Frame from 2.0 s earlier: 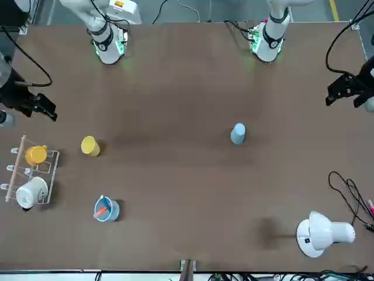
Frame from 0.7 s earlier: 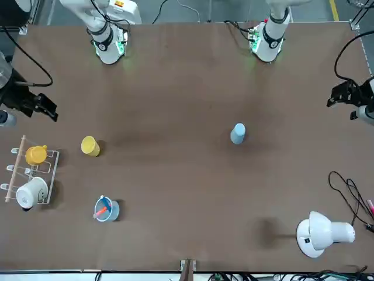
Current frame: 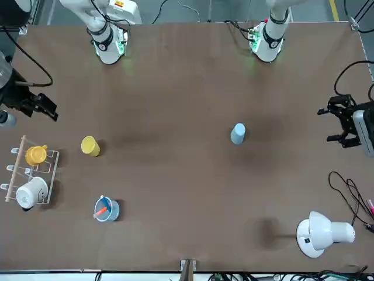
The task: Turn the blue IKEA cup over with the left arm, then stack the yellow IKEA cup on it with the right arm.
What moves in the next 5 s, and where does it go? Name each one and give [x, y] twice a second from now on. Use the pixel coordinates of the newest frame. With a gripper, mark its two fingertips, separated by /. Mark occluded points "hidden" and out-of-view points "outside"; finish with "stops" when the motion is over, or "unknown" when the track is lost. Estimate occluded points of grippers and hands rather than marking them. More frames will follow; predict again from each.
left gripper: [56, 121]/[57, 115] [56, 121]/[57, 115] [56, 121]/[58, 115] [56, 120]/[58, 114] [56, 120]/[57, 114] [56, 120]/[58, 114] [57, 120]/[58, 114] [60, 125]/[61, 119] [65, 138]/[67, 130] [71, 151]/[73, 141] [74, 153]/[75, 144]
right gripper: [318, 113]/[327, 139] [306, 113]/[308, 140] [285, 121]/[285, 146] [265, 126]/[263, 150] [254, 124]/[251, 146] [248, 123]/[245, 144] [243, 122]/[239, 143] [239, 122]/[235, 142] [239, 122]/[235, 141] [238, 123]/[235, 141] [238, 125]/[235, 142]

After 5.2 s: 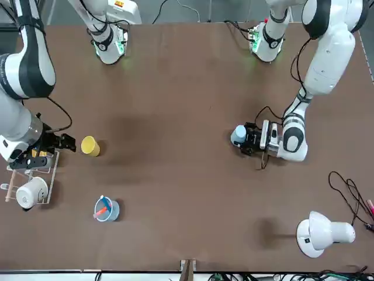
small light blue cup: [238, 135] [244, 139] [246, 136] [226, 136] [218, 134] [214, 131] [209, 130] [201, 133] [195, 132] [189, 134] [185, 132]
left gripper: [75, 152]/[75, 142] [70, 150]/[70, 142] [78, 150]/[79, 142] [81, 148]/[82, 139] [83, 147]/[84, 139] [85, 147]/[87, 139] [86, 148]/[88, 139] [83, 151]/[85, 141] [81, 153]/[84, 143] [83, 154]/[86, 144] [84, 155]/[87, 145]
right gripper: [238, 127]/[235, 143] [243, 131]/[240, 148] [244, 129]/[241, 148] [226, 129]/[225, 149] [218, 126]/[217, 145] [214, 123]/[211, 141] [208, 121]/[205, 139] [203, 123]/[196, 142] [198, 122]/[191, 141] [193, 125]/[184, 143] [190, 124]/[180, 141]

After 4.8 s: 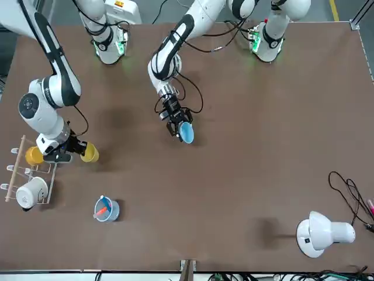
yellow plastic cup: [89, 152] [89, 152] [92, 152] [94, 153] [95, 156] [103, 157] [124, 149] [148, 140] [165, 139] [172, 138] [175, 136]
left gripper: [84, 155]/[87, 145] [84, 155]/[87, 145] [85, 156]/[88, 145] [87, 156]/[90, 146] [89, 160]/[91, 149] [96, 161]/[98, 149] [117, 153]/[120, 141] [142, 144]/[146, 131] [160, 139]/[165, 129] [167, 138]/[172, 128] [171, 135]/[177, 126]
right gripper: [191, 124]/[181, 141] [189, 124]/[178, 140] [190, 127]/[177, 140] [190, 130]/[176, 140] [188, 129]/[174, 139] [192, 119]/[179, 129] [222, 122]/[212, 131] [257, 127]/[253, 137] [275, 122]/[293, 140] [299, 100]/[326, 112] [320, 94]/[349, 102]

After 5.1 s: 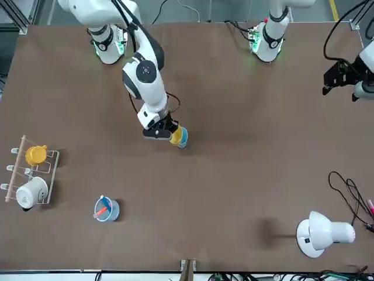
yellow plastic cup: [176, 136] [176, 138] [177, 140] [180, 142] [181, 142] stops
left gripper: [172, 135]/[178, 126] [172, 137]/[178, 128] [172, 138]/[178, 130] [175, 140]/[181, 132] [167, 145]/[172, 138] [151, 153]/[155, 145] [135, 160]/[139, 151] [106, 162]/[108, 153] [84, 159]/[86, 150] [58, 144]/[61, 136] [46, 134]/[48, 128]
right gripper: [324, 94]/[354, 101] [329, 98]/[359, 103] [329, 105]/[358, 109] [335, 106]/[365, 108] [338, 108]/[367, 109] [339, 109]/[367, 110] [339, 110]/[367, 111] stops

